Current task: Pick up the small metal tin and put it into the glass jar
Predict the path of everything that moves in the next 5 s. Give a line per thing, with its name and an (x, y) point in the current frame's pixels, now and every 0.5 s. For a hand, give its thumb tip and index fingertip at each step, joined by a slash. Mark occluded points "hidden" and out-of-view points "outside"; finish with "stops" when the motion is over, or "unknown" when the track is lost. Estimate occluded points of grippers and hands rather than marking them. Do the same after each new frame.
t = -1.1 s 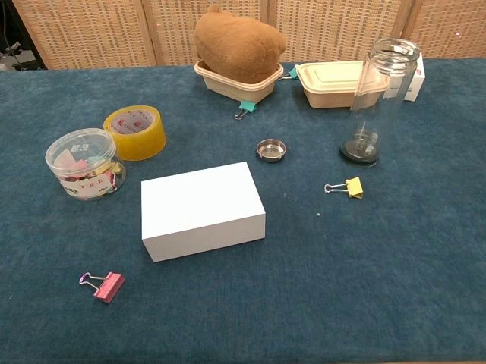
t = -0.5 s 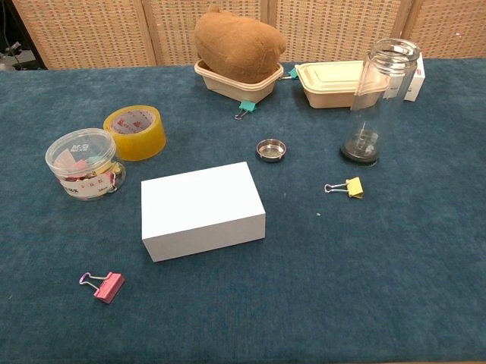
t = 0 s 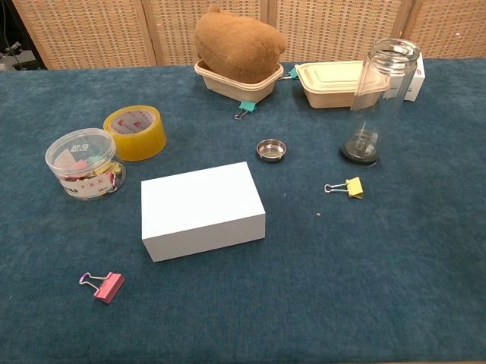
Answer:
small round metal tin: (271, 150) (271, 150) (271, 150) (271, 150) (271, 150) (271, 150) (271, 150) (273, 147) (261, 120) (272, 46) (350, 8)
robot hand: outside (346, 84)/(325, 16) (292, 121)/(267, 80) (289, 140)/(274, 117) (278, 146)/(268, 128) (269, 149)/(263, 136) (273, 147)/(269, 140) (275, 143)/(273, 138) (262, 113)/(261, 109) (275, 39)/(272, 37) (357, 0)/(353, 0)

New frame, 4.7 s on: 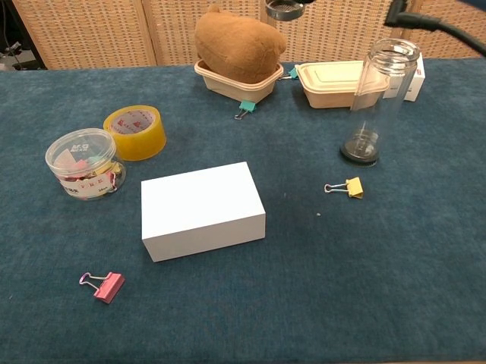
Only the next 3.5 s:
small round metal tin: (285, 8) (393, 8) (412, 23) (402, 40) (399, 46) (395, 53) stops
robot hand: (289, 0)/(286, 0) (402, 0)/(398, 0) (418, 8)/(418, 4) (406, 26)/(406, 22) (405, 32)/(406, 29) (401, 39)/(402, 36) (413, 26)/(393, 41) (420, 0)/(393, 3)

